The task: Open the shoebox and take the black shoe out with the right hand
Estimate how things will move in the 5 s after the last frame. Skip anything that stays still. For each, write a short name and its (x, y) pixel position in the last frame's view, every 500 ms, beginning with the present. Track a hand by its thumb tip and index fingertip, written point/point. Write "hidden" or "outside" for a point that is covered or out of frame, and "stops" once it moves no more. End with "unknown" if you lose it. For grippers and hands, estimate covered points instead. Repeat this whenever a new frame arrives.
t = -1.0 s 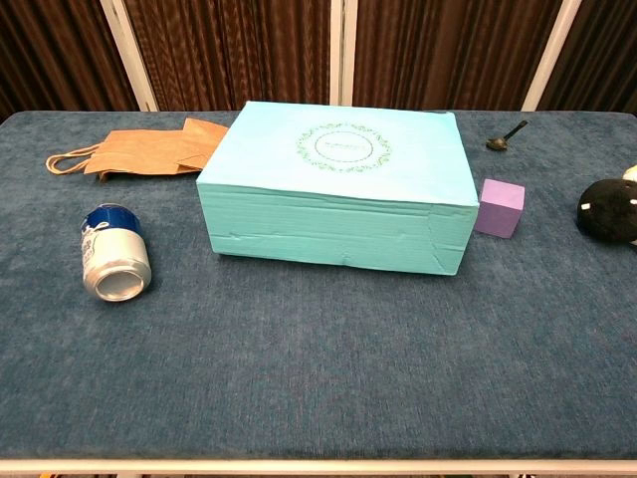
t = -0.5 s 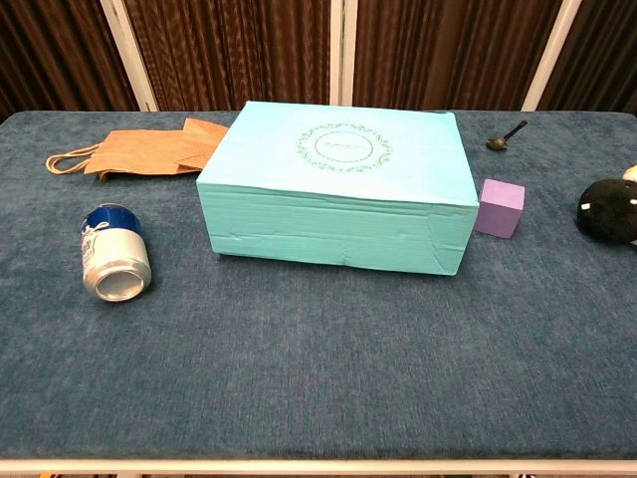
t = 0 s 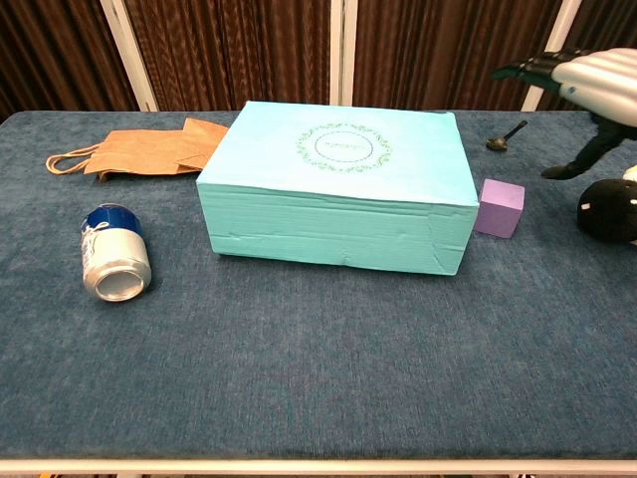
turquoise shoebox: (338, 185) (338, 185) (297, 190) (295, 190) (292, 185) (296, 162) (318, 141) (327, 156) (316, 177) stops
five-fingered robot hand: (543, 174)/(494, 75) (469, 197)/(406, 105) (422, 216)/(352, 124) (419, 215)/(346, 135) (406, 195)/(354, 136) (411, 146)/(391, 112) (435, 93)/(445, 93) (461, 102)/(474, 90) (478, 132)/(482, 76) (453, 148)/(421, 78) (398, 172)/(330, 105)

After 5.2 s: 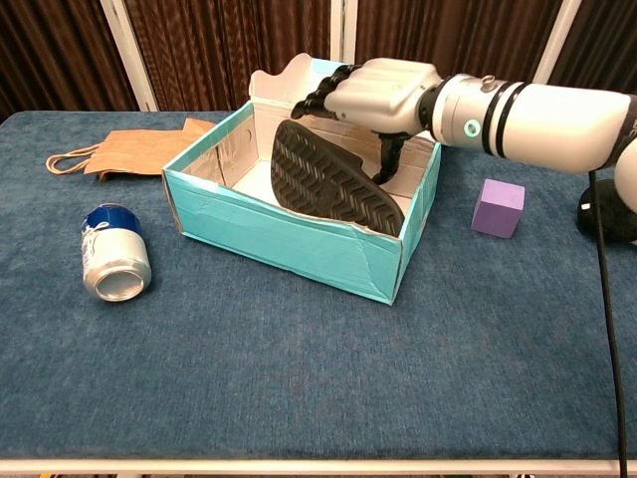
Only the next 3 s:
turquoise shoebox: (316, 177) (329, 176) (343, 179) stops
black shoe: (330, 184) (331, 183) (314, 141) (371, 136) (456, 198) (527, 287) (514, 273)
purple cube: (499, 208) (499, 208) (499, 224) (497, 234) (497, 234) (497, 234) (485, 219)
five-fingered robot hand: (375, 181)/(294, 116) (352, 173)/(303, 156) (323, 122)/(277, 97) (394, 95)/(327, 59) (481, 155)/(397, 103) (539, 255)/(449, 192) (532, 255)/(430, 160)

